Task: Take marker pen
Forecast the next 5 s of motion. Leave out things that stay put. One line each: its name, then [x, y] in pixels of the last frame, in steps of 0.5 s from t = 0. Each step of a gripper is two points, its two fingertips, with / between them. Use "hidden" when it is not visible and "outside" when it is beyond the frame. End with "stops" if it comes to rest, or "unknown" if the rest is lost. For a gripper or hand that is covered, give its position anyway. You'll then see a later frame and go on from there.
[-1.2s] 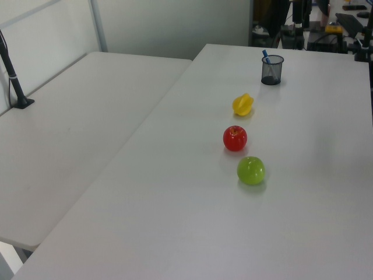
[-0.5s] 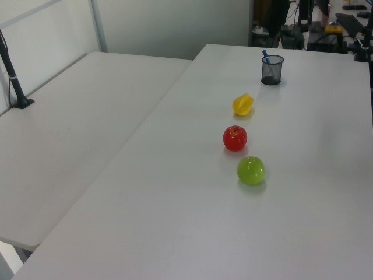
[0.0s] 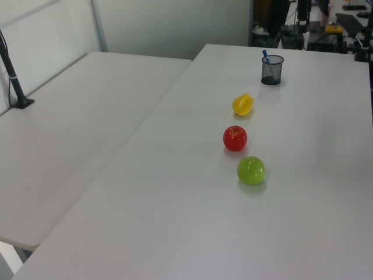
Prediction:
blue and white marker pen: [270, 65] [270, 65] [270, 65] [270, 65] [270, 65] [270, 65] [270, 65] [270, 65] [268, 64] [266, 51] [258, 36]
gripper: [305, 25]/[302, 33] [290, 25]/[283, 33] [273, 34]/[263, 43] [273, 34]/[261, 42] [277, 38]/[262, 41] [276, 46]/[264, 49] [270, 50]/[262, 53] [265, 52]/[260, 53] [264, 52]/[261, 53] [262, 38]/[259, 39] [255, 14]/[252, 14]

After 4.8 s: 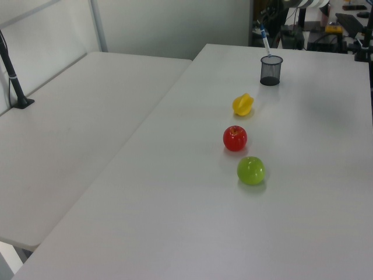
blue and white marker pen: [265, 40] [250, 32] [246, 43] [242, 67] [241, 106] [237, 117] [232, 127] stops
gripper: [260, 25]/[257, 26] [245, 8]/[242, 8] [236, 26]/[234, 26] [228, 50]/[226, 51] [224, 94]/[222, 96] [221, 106]/[219, 108] [217, 112]/[214, 115] [215, 100]/[210, 106] [245, 60]/[235, 68] [276, 44]/[267, 50] [291, 48]/[284, 57]

